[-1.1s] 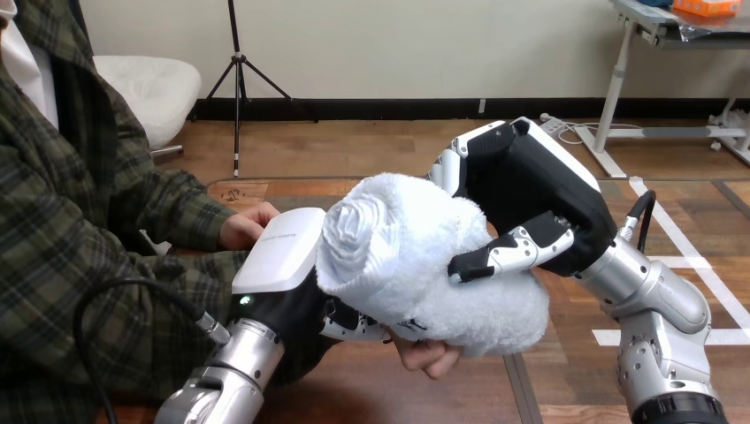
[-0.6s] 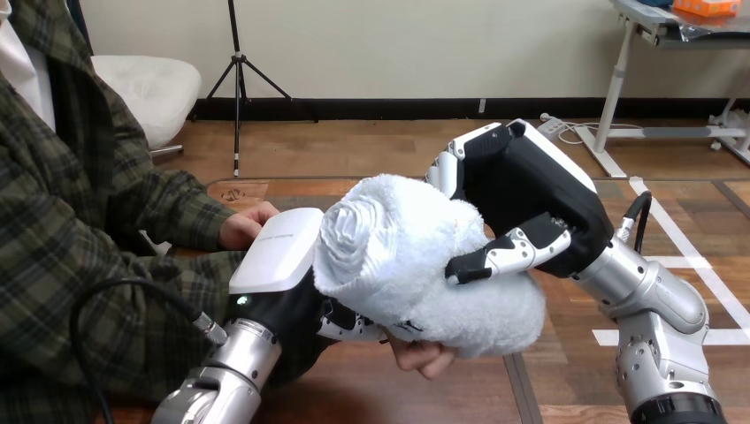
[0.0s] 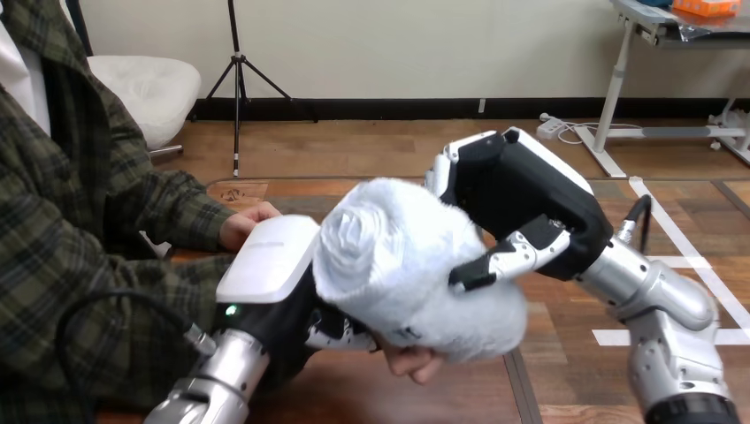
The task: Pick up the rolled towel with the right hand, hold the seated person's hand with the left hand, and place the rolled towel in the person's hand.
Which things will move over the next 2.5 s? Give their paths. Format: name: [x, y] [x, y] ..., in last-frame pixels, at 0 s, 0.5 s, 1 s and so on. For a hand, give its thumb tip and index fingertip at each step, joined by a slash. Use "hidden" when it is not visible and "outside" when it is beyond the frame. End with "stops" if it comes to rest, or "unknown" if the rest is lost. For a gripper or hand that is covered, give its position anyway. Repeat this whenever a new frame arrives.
rolled white towel: [416, 273] [403, 283] [412, 259] [418, 239] [383, 225] [337, 210]
left robot hand: [396, 341]/[349, 223] [384, 355]/[340, 226] [366, 351]/[322, 204] [345, 346]/[293, 196] [333, 347]/[274, 196] [334, 355]/[270, 204]
right robot hand: [450, 281]/[427, 205] [464, 280]/[397, 193] [476, 259]/[403, 139] [485, 246]/[414, 113] [495, 255]/[420, 129] [506, 273]/[429, 157]
human hand on the right: [396, 299]/[441, 358] [387, 303]/[429, 364] [381, 268]/[441, 331] [370, 226]/[428, 290] [336, 216]/[384, 263] [293, 215]/[350, 250]

